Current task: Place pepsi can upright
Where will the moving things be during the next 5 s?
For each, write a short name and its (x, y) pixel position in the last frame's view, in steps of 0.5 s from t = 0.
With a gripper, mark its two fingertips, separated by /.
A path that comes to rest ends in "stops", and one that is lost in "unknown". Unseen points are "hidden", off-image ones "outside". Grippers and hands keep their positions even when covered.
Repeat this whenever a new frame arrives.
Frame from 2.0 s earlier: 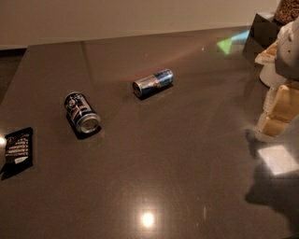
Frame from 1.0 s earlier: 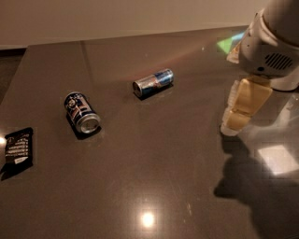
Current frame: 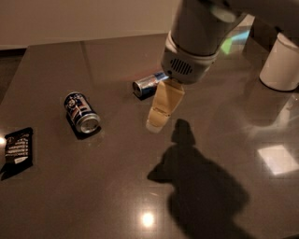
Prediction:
robot gripper: (152, 129)/(169, 66) (128, 130)/(158, 70) (105, 130)/(148, 73) (82, 134)/(135, 80) (63, 138)/(116, 86) (60, 137)/(115, 87) (52, 133)/(111, 90) (49, 132)/(107, 95) (52, 131)/(104, 100) (56, 130)/(101, 105) (58, 128)/(96, 105)

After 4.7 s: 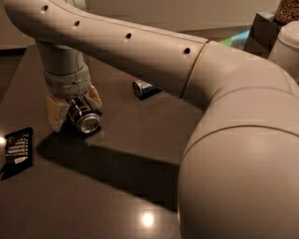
blue Pepsi can: (82, 112) (79, 112) (76, 111) (72, 110) (67, 108) (64, 109) (64, 110) (70, 113) (75, 113) (80, 113) (87, 117)
robot gripper: (57, 130)/(100, 106) (59, 127)/(94, 105) (60, 124)/(89, 104) (60, 122)/(84, 102) (56, 119)/(78, 100) (51, 121)/(74, 100) (49, 122)/(73, 98) (55, 125)/(80, 99) (60, 124)/(84, 98) (67, 124)/(89, 99) (74, 129)/(95, 103)

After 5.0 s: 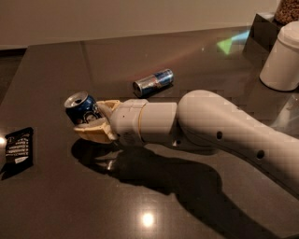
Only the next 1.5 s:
blue Pepsi can: (87, 117) (90, 119) (92, 122) (94, 124)
robot gripper: (74, 129)/(95, 103) (78, 132)/(98, 105) (78, 143)/(105, 103) (76, 158)/(113, 99)

